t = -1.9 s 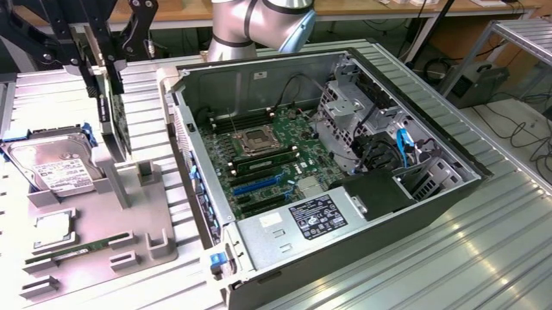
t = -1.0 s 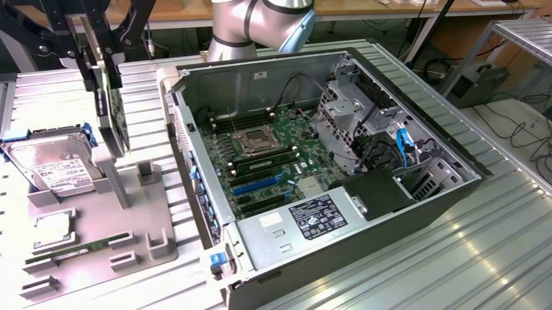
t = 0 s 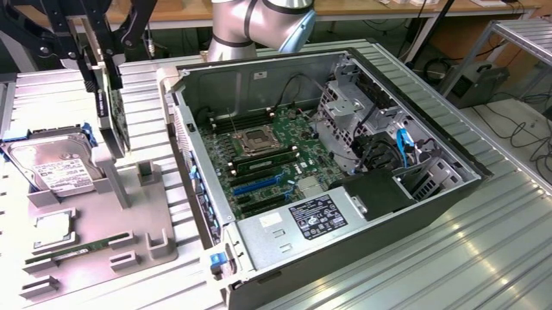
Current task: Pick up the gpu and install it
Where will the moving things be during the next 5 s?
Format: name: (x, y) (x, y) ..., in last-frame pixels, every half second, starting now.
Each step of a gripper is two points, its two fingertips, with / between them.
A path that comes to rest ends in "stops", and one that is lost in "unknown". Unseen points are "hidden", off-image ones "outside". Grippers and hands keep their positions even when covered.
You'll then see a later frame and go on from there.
graphics card: (108, 102) (113, 105) (119, 108) (124, 111) (128, 112) (132, 113) (136, 114) (142, 116) (147, 118) (152, 119) (156, 120)
gripper: (115, 85)/(97, 88) (120, 88)/(102, 91) (125, 91)/(107, 93) (129, 93)/(112, 95) (134, 95)/(118, 97) (139, 96)/(122, 99) (142, 98)/(126, 100) (146, 99)/(130, 102) (151, 101)/(135, 104) (156, 104)/(141, 106) (160, 105)/(145, 108)

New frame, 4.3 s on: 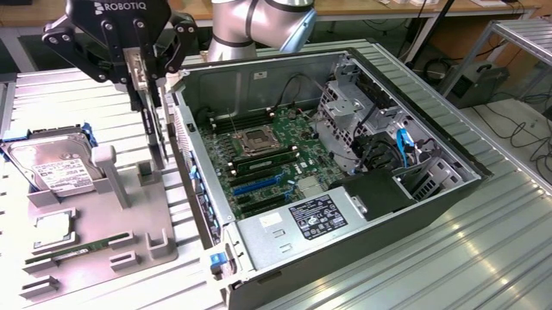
graphics card: (151, 119) (155, 120) (159, 121) (163, 122) (166, 123) (169, 124) (172, 125) (175, 126) (178, 127) (180, 128) (183, 129)
gripper: (154, 103)/(139, 105) (159, 105)/(144, 107) (162, 106)/(147, 108) (166, 107)/(151, 110) (168, 108)/(154, 111) (171, 109)/(157, 112) (174, 110)/(160, 113) (177, 111)/(163, 114) (179, 112)/(166, 115) (182, 113)/(168, 116) (185, 114)/(171, 117)

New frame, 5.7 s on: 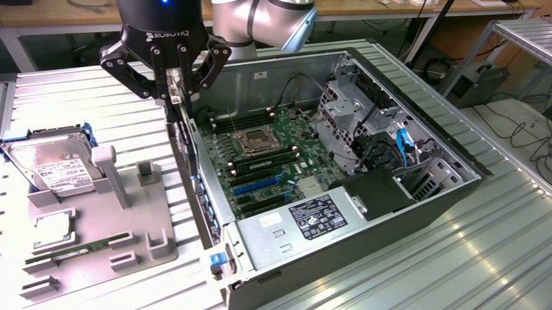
graphics card: (185, 130) (188, 131) (190, 132) (192, 132) (193, 129) (194, 126) (197, 125) (201, 126) (206, 127) (210, 128) (212, 129)
gripper: (187, 115)/(174, 118) (191, 116)/(178, 119) (195, 117)/(182, 119) (196, 116)/(183, 119) (196, 113)/(183, 116) (196, 110)/(183, 113) (200, 109)/(187, 112) (206, 109)/(193, 111) (209, 110)/(196, 112) (211, 111)/(198, 113) (213, 113)/(200, 115)

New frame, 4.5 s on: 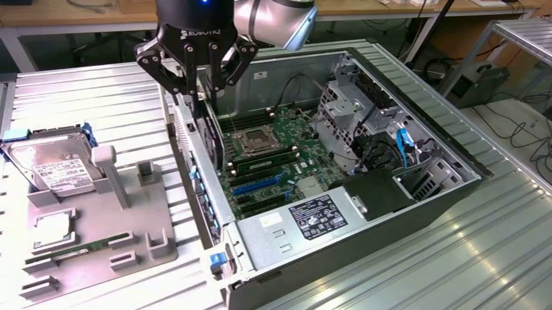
graphics card: (210, 128) (212, 129) (215, 130) (217, 131) (219, 132) (222, 133) (224, 134) (225, 135) stops
gripper: (211, 111)/(198, 113) (213, 113)/(200, 115) (215, 114)/(202, 116) (217, 115)/(205, 117) (220, 115)/(208, 117) (222, 116)/(210, 118) (223, 116)/(211, 119) (225, 117)/(213, 119) stops

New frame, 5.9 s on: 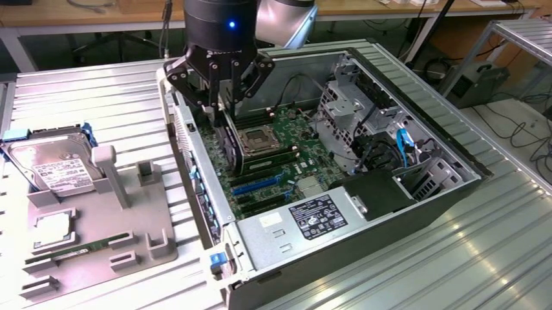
graphics card: (229, 139) (230, 139) (231, 140) (232, 141) (233, 141) (234, 142) (235, 143) stops
gripper: (229, 121)/(217, 123) (230, 121)/(218, 123) (230, 122)/(219, 124) (231, 122)/(220, 125) (232, 123)/(221, 125) (233, 124)/(222, 126) (233, 124)/(222, 126) (235, 125)/(224, 128) stops

